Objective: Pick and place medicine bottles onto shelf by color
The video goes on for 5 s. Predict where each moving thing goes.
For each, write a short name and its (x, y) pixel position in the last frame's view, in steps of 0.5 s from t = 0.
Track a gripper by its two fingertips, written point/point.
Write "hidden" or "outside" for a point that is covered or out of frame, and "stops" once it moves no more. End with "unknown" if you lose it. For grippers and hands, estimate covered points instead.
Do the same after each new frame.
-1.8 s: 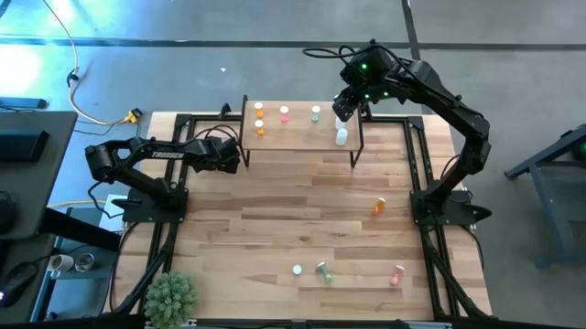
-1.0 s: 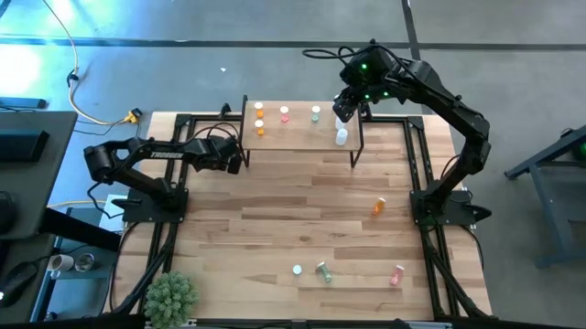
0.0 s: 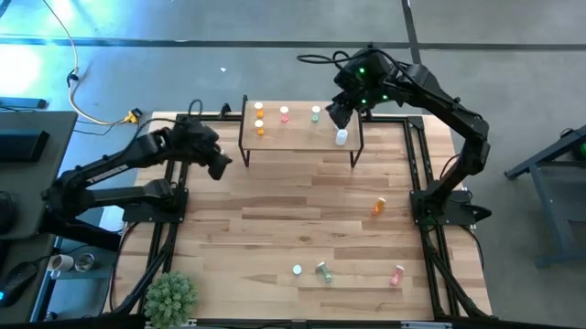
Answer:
pink medicine bottle: hidden hidden (244, 151) (249, 164) (251, 169) (253, 168) (254, 167) (258, 164) (263, 161) (267, 157) hidden
robot's left gripper: (228, 158)/(231, 162) (240, 142)/(241, 148) (254, 151)/(254, 158) (259, 169)/(258, 176) (260, 170)/(259, 177) (260, 170)/(259, 177) (260, 170)/(259, 176) (261, 168)/(260, 175) (260, 159)/(260, 166) (268, 158)/(269, 165) (277, 154)/(278, 160)
robot's right gripper: (327, 109)/(333, 101) (305, 126)/(308, 117) (289, 157)/(291, 146) (274, 174)/(275, 164) (266, 179)/(267, 172) (263, 175)/(263, 174) (261, 177)/(261, 177) (261, 176)/(261, 176) (269, 163)/(269, 163) (272, 138)/(273, 131) (280, 141)/(278, 132)

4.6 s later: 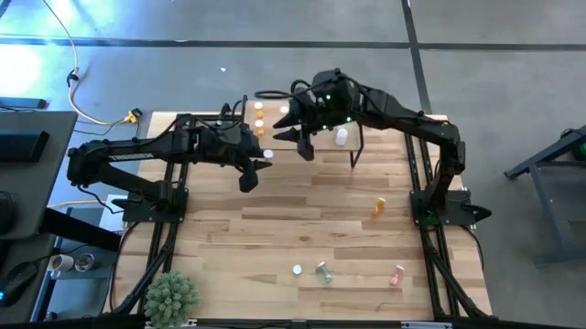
pink medicine bottle: (268, 156) hidden hidden hidden hidden (276, 145) (283, 128) (298, 95) (295, 98) (287, 114) (284, 122)
robot's left gripper: (270, 157)/(271, 164) (278, 152)/(279, 158) (277, 148)/(279, 155) (277, 146)/(278, 153) (277, 147)/(279, 153) (276, 146)/(278, 152) (273, 139)/(278, 151) (263, 126)/(270, 139) (236, 105)/(246, 117) (225, 96)/(236, 107) (225, 97)/(236, 109)
robot's right gripper: (274, 137)/(274, 129) (279, 143)/(277, 135) (276, 149)/(274, 137) (273, 153)/(271, 140) (273, 153)/(271, 143) (272, 151)/(271, 144) (280, 136)/(280, 129) (300, 91)/(301, 84) (292, 98)/(294, 92) (284, 117)/(286, 111) (281, 123)/(282, 117)

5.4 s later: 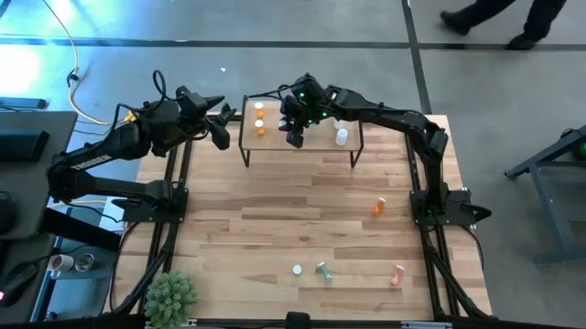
robot's left gripper: (225, 97)/(236, 109) (225, 98)/(236, 109) (225, 99)/(236, 111) (225, 101)/(236, 112) (225, 101)/(235, 113) (224, 108)/(234, 119) (231, 117)/(239, 130) (228, 119)/(236, 132) (230, 129)/(236, 142) (233, 136)/(237, 149) (232, 136)/(237, 149)
robot's right gripper: (279, 129)/(281, 123) (279, 131)/(280, 126) (280, 131)/(281, 125) (279, 130)/(281, 122) (278, 129)/(280, 121) (281, 127)/(283, 119) (295, 149)/(297, 140) (296, 186)/(300, 179) (316, 219)/(321, 212) (326, 247)/(332, 240) (333, 268)/(341, 259)

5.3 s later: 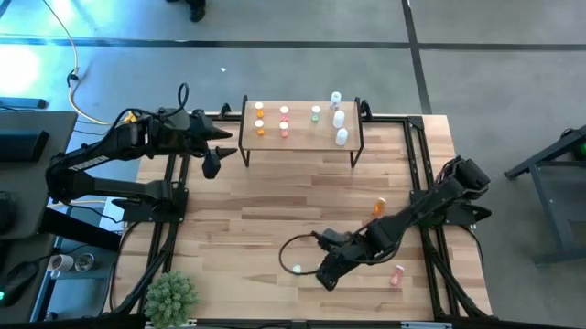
green medicine bottle: (297, 271) (297, 271) hidden hidden hidden hidden (285, 228) (297, 177) (314, 125) (321, 106) (318, 114)
robot's left gripper: (232, 136)/(237, 150) (232, 137)/(237, 150) (232, 137)/(237, 151) (232, 137)/(237, 150) (232, 137)/(237, 150) (232, 136)/(237, 149) (231, 133)/(235, 148) (231, 133)/(235, 148) (227, 126)/(234, 139) (227, 107)/(236, 119) (229, 104)/(240, 114)
robot's right gripper: (321, 272)/(328, 262) (305, 272)/(306, 258) (300, 275)/(297, 261) (295, 276)/(293, 263) (296, 275)/(295, 268) (291, 266)/(292, 260) (281, 231)/(283, 225) (287, 176)/(291, 171) (315, 115)/(320, 110) (318, 102)/(322, 97) (317, 109)/(321, 105)

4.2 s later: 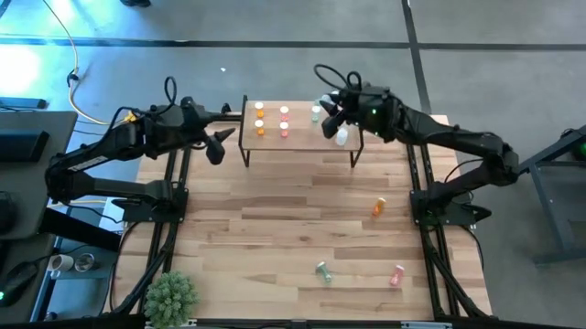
green medicine bottle: (322, 101) (319, 110) (316, 118) (314, 125) (313, 127) stops
robot's left gripper: (227, 117)/(235, 130) (228, 103)/(238, 115) stops
robot's right gripper: (320, 101)/(325, 97) (322, 97)/(326, 92) (314, 122)/(317, 117) (311, 131)/(314, 127) (312, 132)/(315, 127) (311, 131)/(314, 126) (312, 130)/(314, 126) (312, 130)/(316, 123) (311, 130)/(316, 123) (310, 127)/(315, 120) (309, 139)/(313, 131)

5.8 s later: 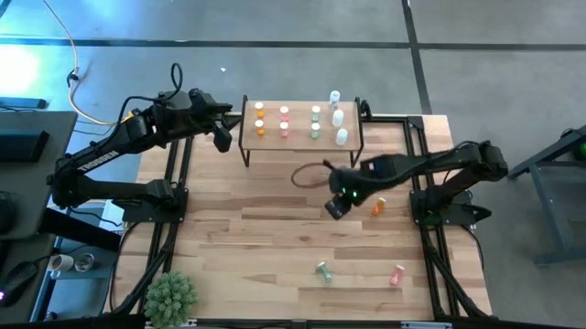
robot's left gripper: (233, 107)/(241, 119) (237, 113)/(244, 125) (239, 116)/(245, 128) (240, 117)/(245, 129) (240, 117)/(245, 129) (239, 117)/(245, 129) (239, 117)/(245, 129) (239, 117)/(245, 129) (239, 117)/(245, 129) (240, 117)/(245, 129) (242, 121)/(246, 134)
robot's right gripper: (335, 207)/(342, 202) (352, 245)/(361, 242) (366, 268)/(376, 266) (374, 280)/(384, 279) (388, 283)/(399, 282) (391, 281)/(401, 280) (392, 278)/(403, 278) (395, 279)/(406, 279) (393, 281)/(403, 281) (393, 281)/(399, 281) (369, 272)/(374, 271)

